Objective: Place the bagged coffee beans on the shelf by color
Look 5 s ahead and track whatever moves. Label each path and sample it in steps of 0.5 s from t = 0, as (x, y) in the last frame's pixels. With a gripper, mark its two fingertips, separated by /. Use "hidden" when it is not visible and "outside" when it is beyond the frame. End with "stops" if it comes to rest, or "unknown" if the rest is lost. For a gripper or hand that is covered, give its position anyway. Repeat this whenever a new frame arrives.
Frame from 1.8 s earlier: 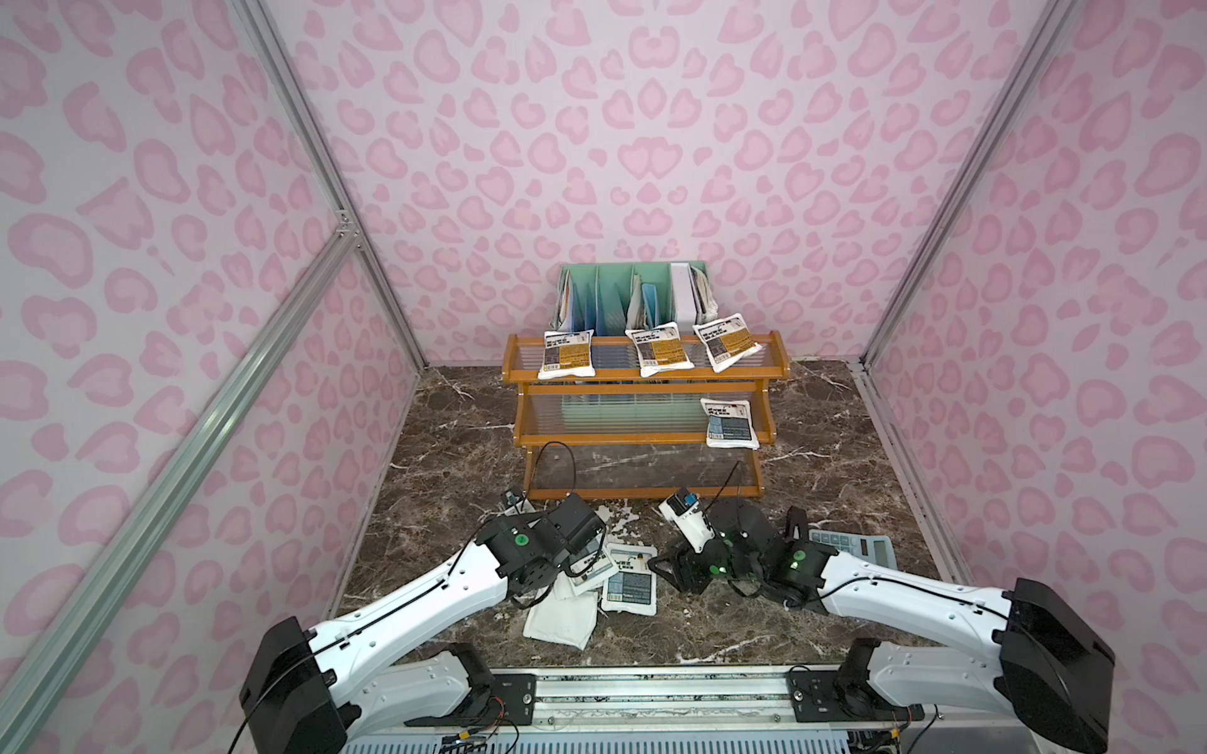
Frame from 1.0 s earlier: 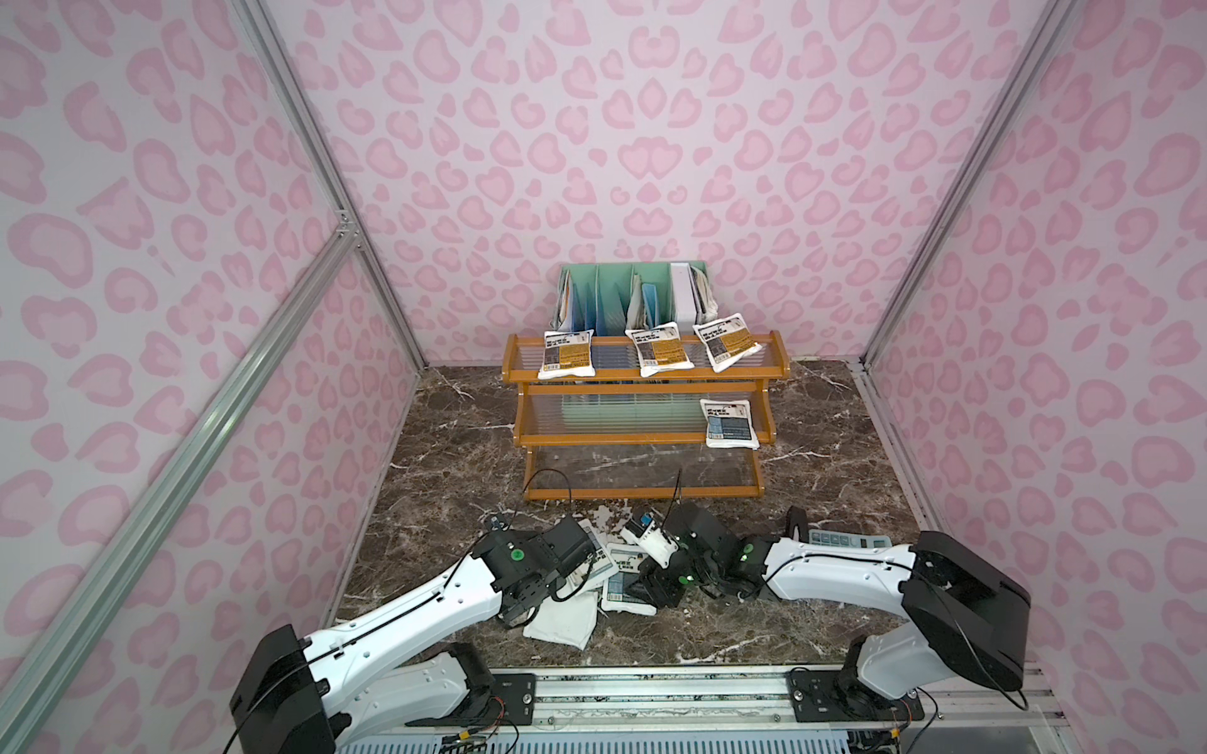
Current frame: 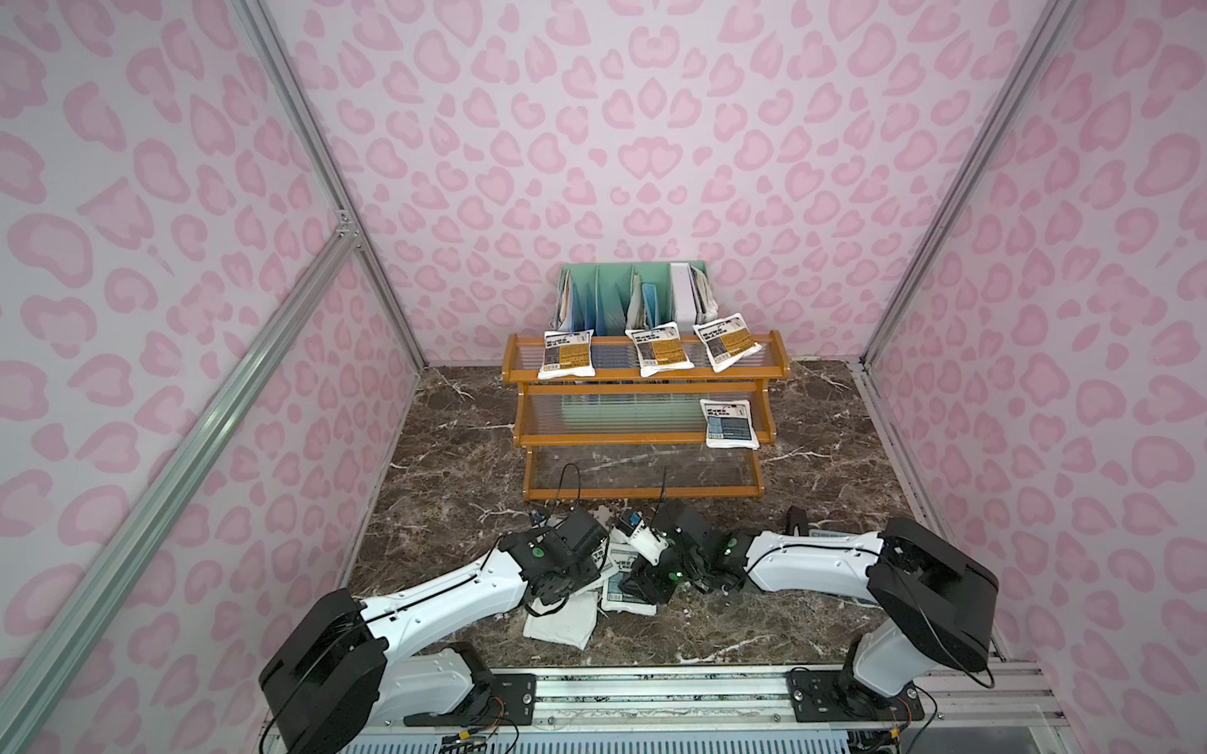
grey-label coffee bag: (590, 562) (593, 552) (595, 537) (592, 518) (590, 516) (586, 516) (588, 515) (600, 500) (630, 447) (645, 411) (643, 417)
robot's left gripper: (566, 580)/(590, 566) (585, 570)/(587, 569) (577, 552)/(580, 550) (582, 544)/(584, 543) (584, 542)/(587, 541) (580, 542)/(582, 541) (581, 541)/(583, 539) (568, 548)/(584, 539) (535, 570)/(553, 557) stops
robot's right gripper: (620, 588)/(632, 569) (622, 585)/(634, 566) (627, 556)/(640, 538) (620, 531)/(630, 517) (605, 535)/(613, 521) (606, 537)/(614, 524) (603, 541)/(609, 531) (616, 525)/(617, 524) (650, 461)/(651, 460) (659, 428)/(661, 427) (668, 439)/(686, 434)

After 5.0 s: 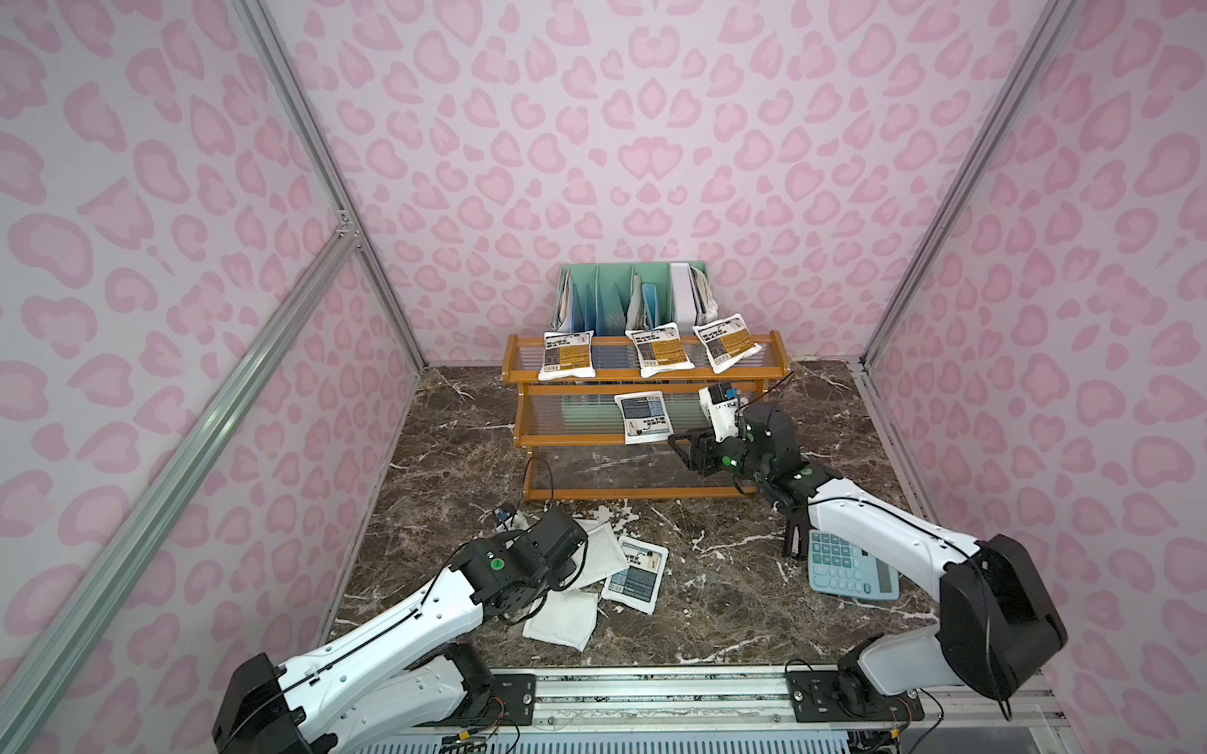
grey-label coffee bag: (636, 575) (636, 575) (636, 575) (635, 575) (634, 575) (631, 575) (631, 574) (632, 573) (631, 571) (631, 561) (632, 539)
robot's left gripper: (543, 570)/(562, 557) (589, 565)/(611, 556) (632, 557)/(652, 551) (610, 568)/(631, 562) (568, 583)/(591, 575) (598, 568)/(623, 562) (603, 577)/(627, 571) (600, 593)/(624, 586) (605, 593)/(629, 586) (619, 590)/(621, 590) (624, 561)/(624, 561)
robot's right gripper: (669, 439)/(686, 434) (664, 553)/(678, 540) (667, 569)/(680, 557) (650, 588)/(662, 574) (643, 584)/(655, 570) (639, 585)/(650, 571) (648, 576)/(660, 563) (653, 574)/(665, 562) (639, 578)/(650, 565) (638, 576)/(650, 563) (665, 553)/(679, 540)

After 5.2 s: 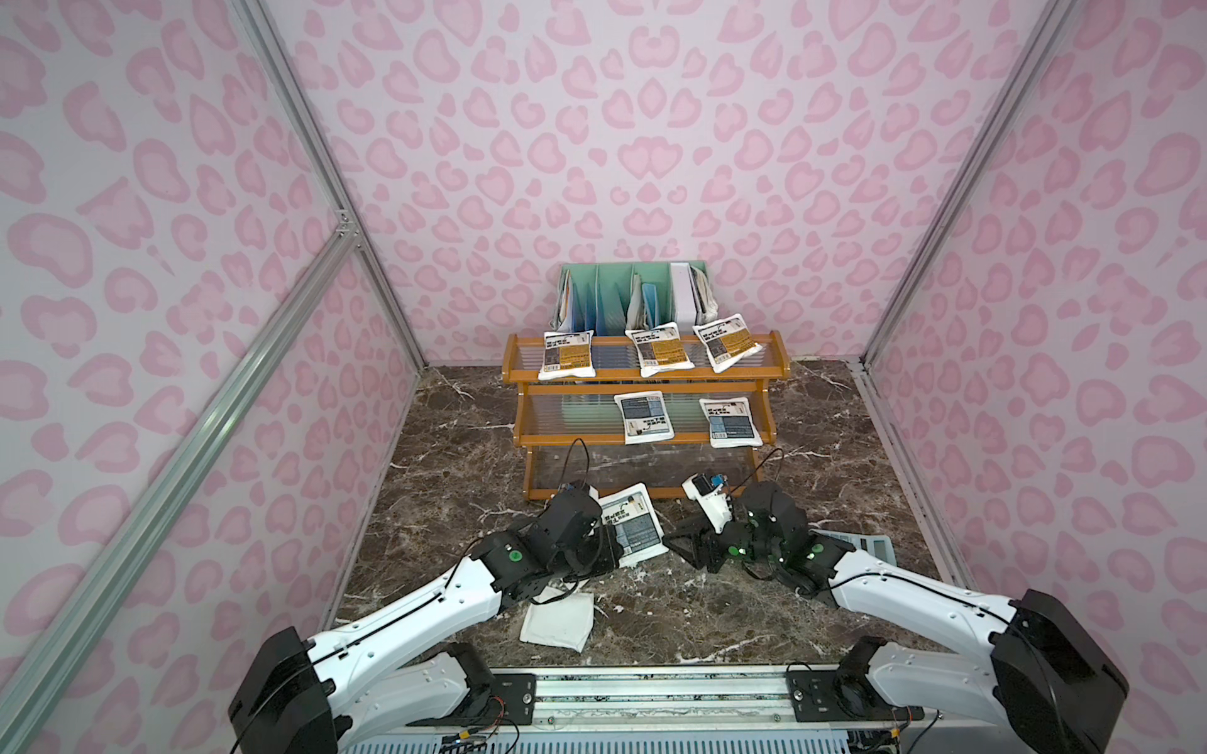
grey-label coffee bag: (632, 526) (625, 512) (621, 488) (589, 439) (571, 413) (568, 424) stops
robot's left gripper: (623, 552)/(623, 552) (619, 539)/(619, 539) (555, 539)/(580, 524) (507, 558)/(534, 540) (508, 560)/(536, 543) (511, 559)/(539, 541) (522, 569)/(549, 552) (535, 558)/(560, 542) (539, 559)/(564, 544) (546, 559)/(570, 546) (576, 540)/(578, 539)
robot's right gripper: (663, 541)/(675, 528) (651, 530)/(655, 525) (647, 510)/(647, 509) (609, 456)/(610, 455) (589, 427)/(589, 426) (590, 446)/(606, 442) (599, 531)/(612, 518) (600, 560)/(610, 549) stops

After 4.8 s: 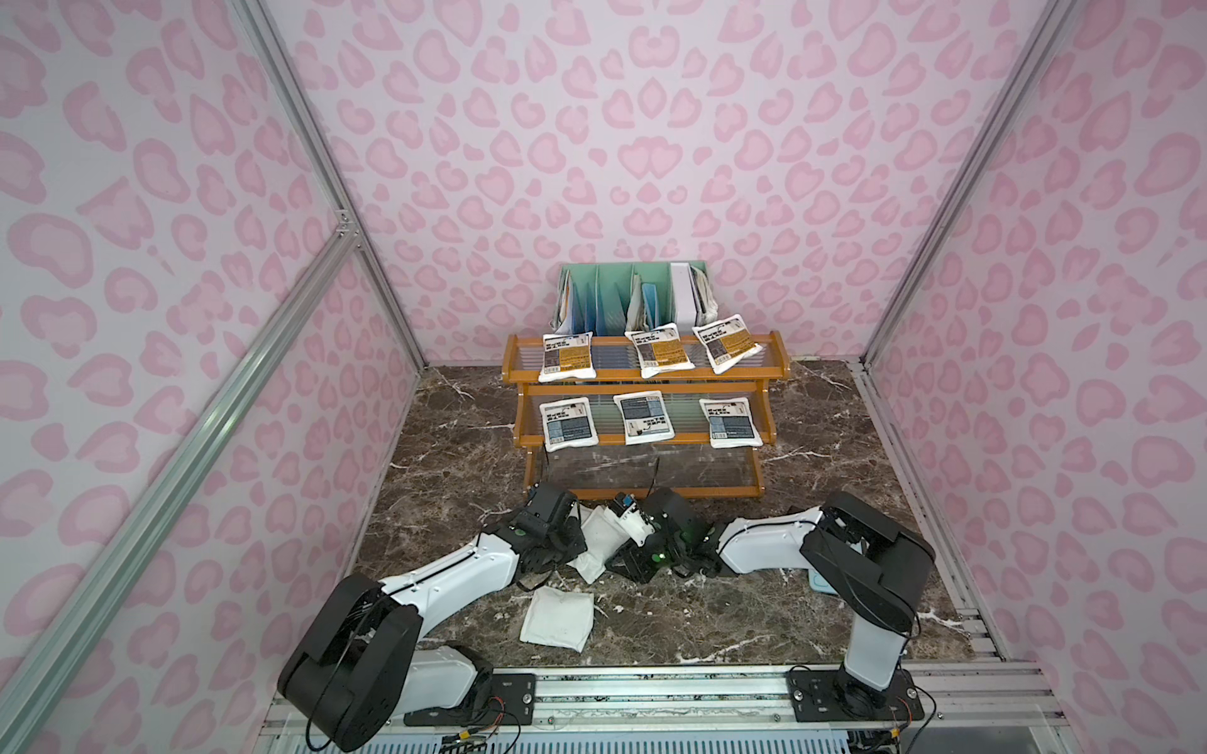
purple-label coffee bag: (598, 545) (594, 551) (596, 551) (604, 542) (618, 525) (632, 512) (635, 509) (635, 512) (634, 518) (638, 512) (645, 499)
robot's left gripper: (575, 544)/(575, 544) (576, 539)/(577, 538) (564, 543)/(566, 543) (566, 539)/(576, 538) (555, 526)/(583, 512) (603, 527)/(631, 504) (600, 527)/(625, 505) (583, 515)/(607, 493) (613, 508)/(623, 498) (604, 509)/(605, 508) (616, 506)/(617, 505)
robot's right gripper: (606, 567)/(615, 557) (615, 536)/(626, 524) (615, 535)/(624, 523) (615, 536)/(615, 535) (646, 510)/(647, 509) (651, 517)/(652, 515) (636, 523)/(637, 522) (637, 523)/(638, 522) (626, 527)/(627, 526) (653, 515)/(665, 499) (714, 489)/(728, 481)

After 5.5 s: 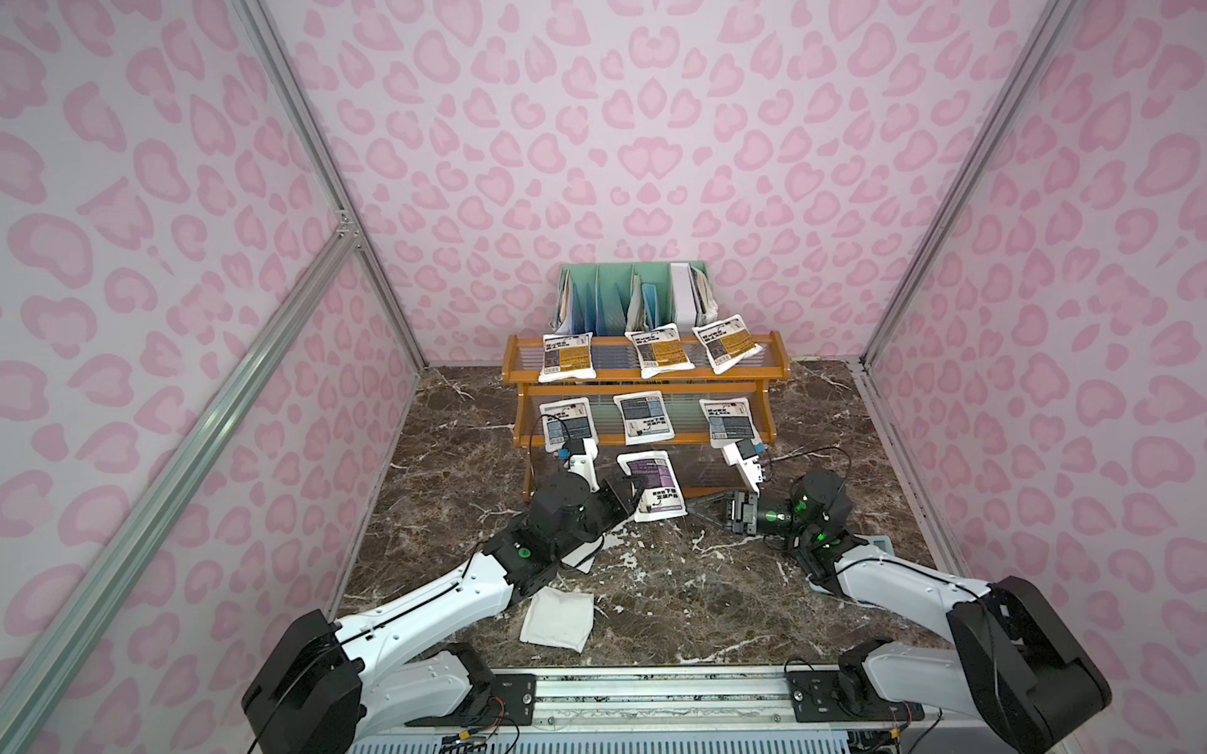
purple-label coffee bag: (653, 486) (653, 484) (656, 489) (664, 483) (686, 498) (711, 486) (728, 496) (725, 484) (723, 472) (714, 468) (716, 479)
robot's left gripper: (647, 480)/(647, 480) (648, 478)/(649, 478) (647, 485)/(648, 485) (656, 476)/(657, 475) (614, 500)/(628, 491) (580, 512)/(597, 502) stops
robot's right gripper: (686, 507)/(684, 506) (684, 509)/(683, 507) (682, 504)/(682, 502) (677, 501)/(677, 501) (697, 515)/(698, 515) (716, 502)/(718, 502) (731, 513)/(733, 514) (737, 502)/(738, 502) (727, 485)/(727, 486) (719, 472)/(722, 478) (721, 482)/(726, 498)

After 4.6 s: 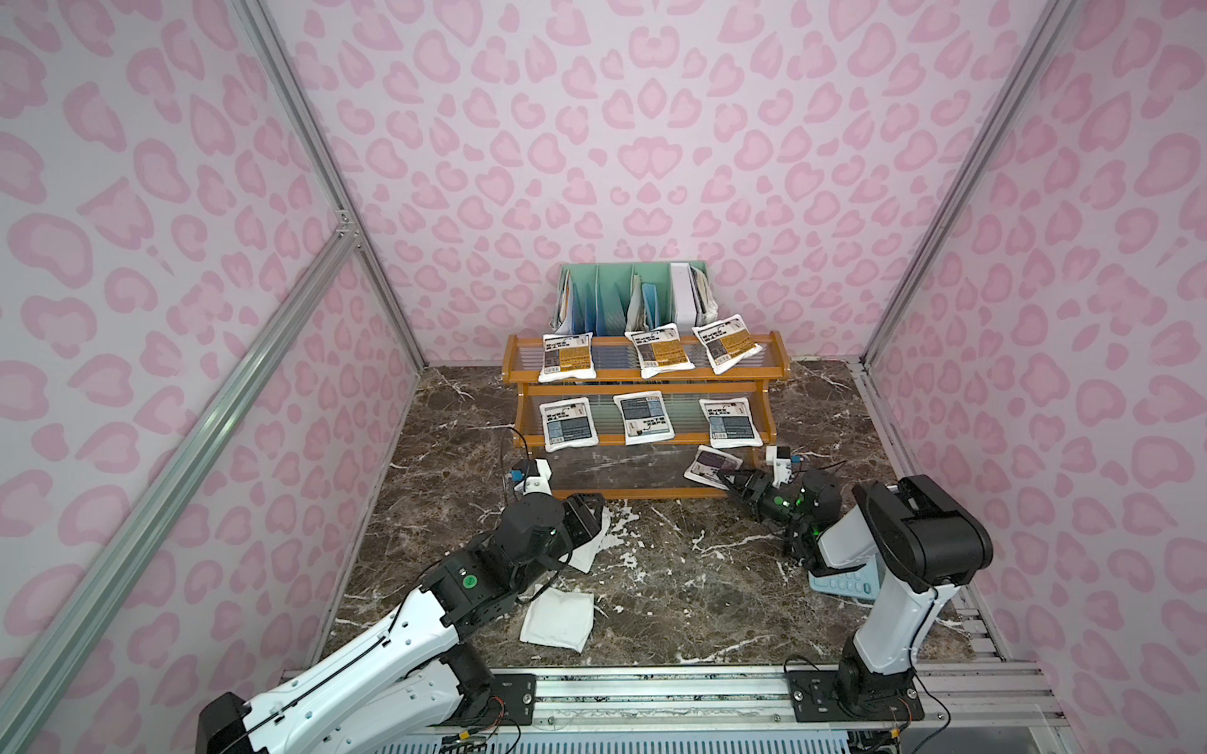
robot's left gripper: (586, 507)/(603, 497) (585, 508)/(602, 498) (585, 509)/(603, 499) (586, 510)/(604, 500) (588, 507)/(606, 497) (549, 553)/(569, 541) (524, 589)/(551, 566) (534, 578)/(559, 557) (557, 555)/(570, 543) (569, 555)/(570, 555) (552, 564)/(552, 563)
robot's right gripper: (718, 472)/(721, 482) (720, 481)/(727, 497) (713, 468)/(721, 485) (708, 458)/(730, 485) (715, 487)/(745, 508) (676, 527)/(706, 524) (664, 529)/(691, 520) (665, 532)/(692, 523) (670, 527)/(696, 519) (671, 529)/(697, 520) (626, 529)/(650, 518)

